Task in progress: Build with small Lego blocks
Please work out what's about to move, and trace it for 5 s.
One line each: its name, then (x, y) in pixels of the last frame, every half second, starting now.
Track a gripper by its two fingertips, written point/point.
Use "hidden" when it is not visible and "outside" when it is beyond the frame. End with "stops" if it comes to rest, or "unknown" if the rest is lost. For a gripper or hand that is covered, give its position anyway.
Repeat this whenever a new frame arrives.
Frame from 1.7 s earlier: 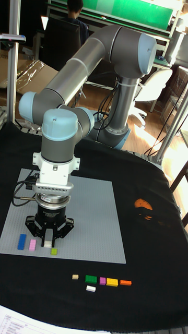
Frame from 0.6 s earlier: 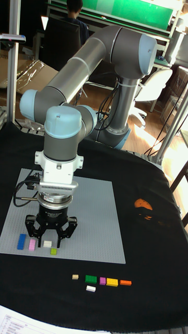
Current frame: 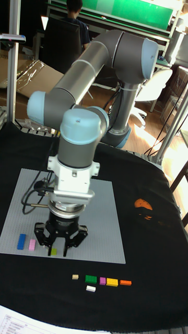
small tan Lego brick: (75, 277) (75, 277) (75, 277) (75, 277) (75, 277) (75, 276) (73, 276) (71, 276) (68, 273) (66, 266) (65, 255)
black robot gripper: (49, 255)/(64, 256) (56, 264)/(71, 265) (63, 273)/(77, 274) (70, 281)/(83, 283) (70, 281)/(82, 282) (69, 280)/(80, 281) (68, 279)/(77, 280) (66, 278)/(75, 279) (63, 276)/(71, 277) (62, 269)/(70, 270) (61, 259)/(68, 260)

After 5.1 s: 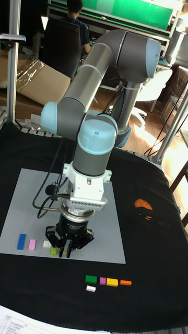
small tan Lego brick: (65, 253) (64, 252) (64, 250) (63, 247) (62, 246) (63, 248) (64, 250) (65, 252) stops
black robot gripper: (61, 257)/(68, 258) (60, 255)/(68, 256) (60, 254)/(68, 254) (59, 251)/(66, 251) (58, 249)/(66, 250) (59, 251)/(67, 252) (60, 254)/(68, 254) (61, 256)/(69, 256) (61, 257)/(69, 257) stops

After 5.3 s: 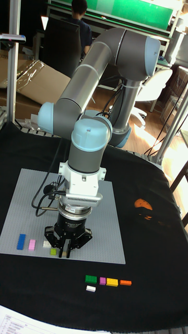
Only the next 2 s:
black robot gripper: (60, 257)/(68, 258) (61, 257)/(69, 258) (62, 257)/(70, 258) (63, 256)/(70, 257) (65, 252)/(71, 253)

